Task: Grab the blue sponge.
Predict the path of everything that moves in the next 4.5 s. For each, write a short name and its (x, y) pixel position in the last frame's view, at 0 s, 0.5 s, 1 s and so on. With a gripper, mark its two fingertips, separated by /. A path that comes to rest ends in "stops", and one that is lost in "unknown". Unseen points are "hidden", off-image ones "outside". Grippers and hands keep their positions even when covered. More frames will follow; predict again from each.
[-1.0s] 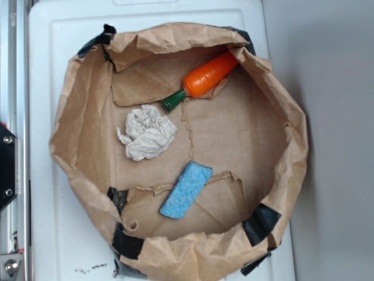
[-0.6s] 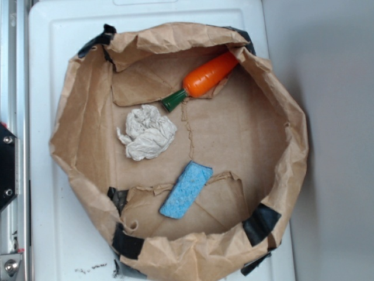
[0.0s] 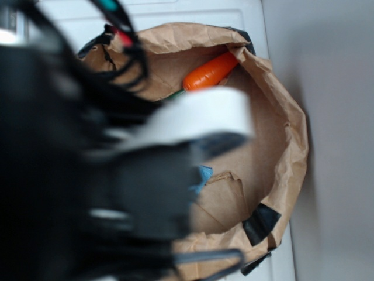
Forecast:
blue sponge: (186, 190) (186, 190) (186, 190) hidden hidden hidden hidden hidden (188, 194) (192, 207)
black robot gripper: (88, 140)/(111, 228) (101, 127)/(134, 215) (114, 114)/(157, 201) (130, 129)/(181, 205) (146, 164)/(205, 220) (161, 166)/(219, 212) (158, 170)/(215, 211) (163, 175)/(210, 206) (176, 186)/(201, 200) (180, 199)/(205, 212)

